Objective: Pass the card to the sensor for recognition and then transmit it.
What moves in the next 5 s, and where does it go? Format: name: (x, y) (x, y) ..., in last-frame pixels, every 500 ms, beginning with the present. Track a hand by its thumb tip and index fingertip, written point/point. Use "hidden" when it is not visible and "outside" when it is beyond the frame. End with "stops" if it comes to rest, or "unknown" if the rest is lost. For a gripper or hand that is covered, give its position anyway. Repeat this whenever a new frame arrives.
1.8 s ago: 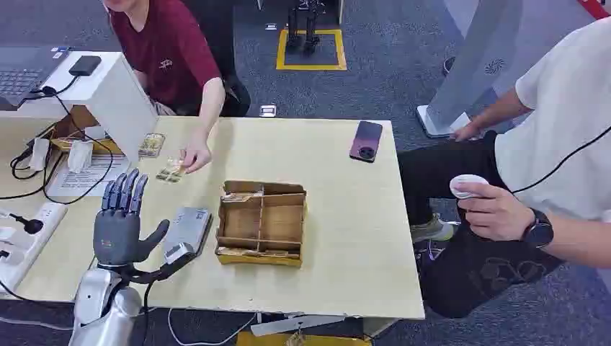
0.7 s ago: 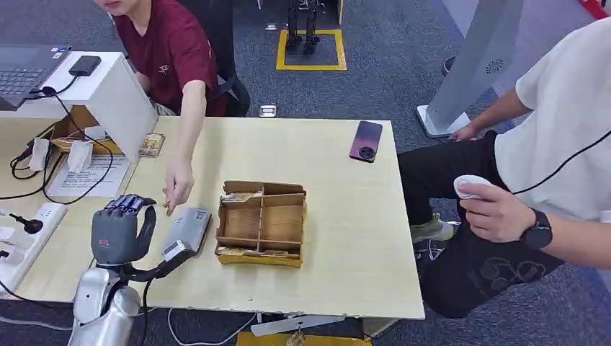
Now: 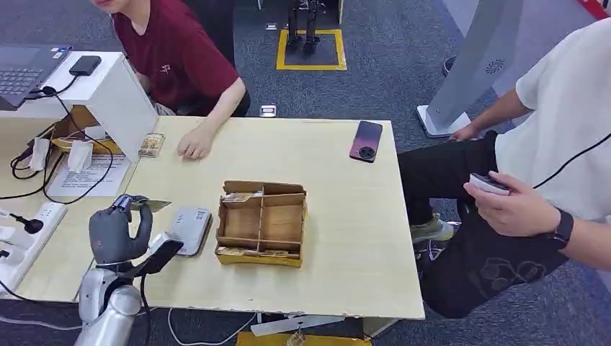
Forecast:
gold printed card: (153, 205) (178, 213) (194, 219) (196, 221) (198, 223) (198, 215) (189, 213) (177, 212) (176, 212) (171, 216) (170, 220)
robot hand: (145, 206)/(145, 199) (174, 214)/(166, 205) (189, 219)/(181, 208) (191, 222)/(184, 210) (193, 224)/(188, 212) (191, 216)/(183, 203) (182, 215)/(174, 202) (171, 216)/(165, 203) (169, 216)/(164, 204) (170, 218)/(169, 208) (171, 221)/(174, 212)
right hand of person in maroon: (179, 149)/(180, 156) (136, 61)/(131, 57) (112, 23)/(103, 23) (98, 13)/(93, 11) (100, 13)/(95, 12) (113, 36)/(105, 36) (127, 56)/(120, 58) (140, 75)/(135, 79) (144, 82)/(138, 86) (145, 83)/(138, 91) (148, 92)/(141, 104)
left hand of person in maroon: outside outside outside outside outside outside outside (137, 75)/(133, 80) outside outside (101, 51)/(93, 49)
right hand of person in white, with watch: (490, 173)/(465, 185) (477, 173)/(453, 186) (459, 184)/(440, 199) (459, 188)/(440, 202) (479, 171)/(455, 184) (481, 174)/(457, 188) (473, 186)/(451, 202) (463, 201)/(444, 217) (456, 204)/(438, 221) (450, 211)/(433, 228) (450, 212)/(432, 227)

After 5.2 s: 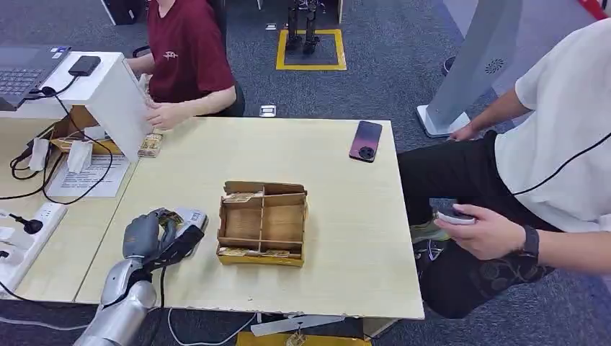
gold printed card: (172, 223) (182, 222) (155, 190) (135, 162) (134, 151) (144, 148) (148, 145) stops
robot hand: (172, 223)/(176, 215) (178, 222)/(171, 212) (148, 190)/(136, 184) (123, 159)/(114, 151) (128, 160)/(106, 140) (147, 177)/(105, 140) (158, 185)/(105, 138) (208, 231)/(183, 184) (256, 280)/(262, 239) (256, 286)/(269, 247) (252, 285)/(265, 245)
right hand of person in maroon: (150, 103)/(145, 116) (166, 144)/(170, 155) (159, 145)/(162, 157) (144, 146)/(143, 156) (144, 142)/(142, 151) (151, 135)/(150, 145) (155, 129)/(152, 141) (150, 132)/(148, 149) (150, 132)/(146, 154) (152, 130)/(142, 153) (153, 132)/(141, 152)
right hand of person in white, with watch: (454, 206)/(434, 222) (463, 196)/(439, 212) (445, 178)/(423, 193) (431, 161)/(405, 172) (462, 144)/(442, 157) (516, 127)/(506, 144) (529, 128)/(527, 146) (519, 134)/(518, 152) (506, 140)/(507, 156) (487, 150)/(490, 166) (478, 155)/(484, 172)

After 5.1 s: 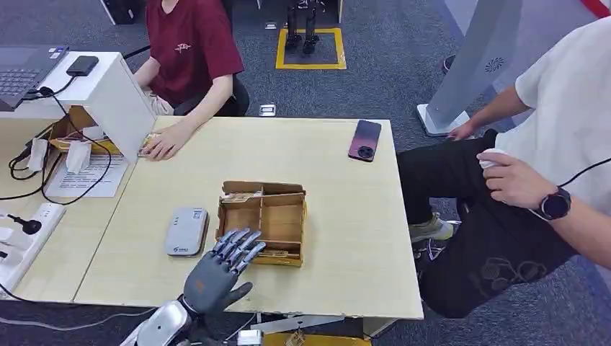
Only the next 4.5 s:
gold printed card: hidden (236, 251) (236, 251) (236, 251) (236, 251) (234, 255) (233, 255) (223, 230) (211, 198) (199, 166)
robot hand: (251, 285)/(264, 245) (245, 276)/(256, 233) (242, 275)/(252, 232) (238, 273)/(244, 229) (234, 266)/(239, 239) (234, 261)/(237, 249) (235, 260)/(238, 252) (225, 234)/(227, 226) (213, 201)/(213, 193) (200, 169)/(199, 160)
right hand of person in maroon: (153, 132)/(141, 152) (153, 132)/(140, 151) (152, 132)/(140, 150) (152, 132)/(140, 150) (153, 133)/(142, 151) (150, 136)/(141, 154) (147, 144)/(137, 157) (159, 149)/(156, 164) (176, 153)/(179, 172) (192, 157)/(203, 180)
right hand of person in white, with watch: (477, 156)/(483, 173) (473, 162)/(479, 179) (470, 167)/(476, 183) (470, 169)/(476, 183) (470, 170)/(477, 184) (473, 167)/(479, 181) (483, 152)/(488, 167) (480, 143)/(477, 156) (472, 137)/(462, 146) (465, 130)/(446, 137)

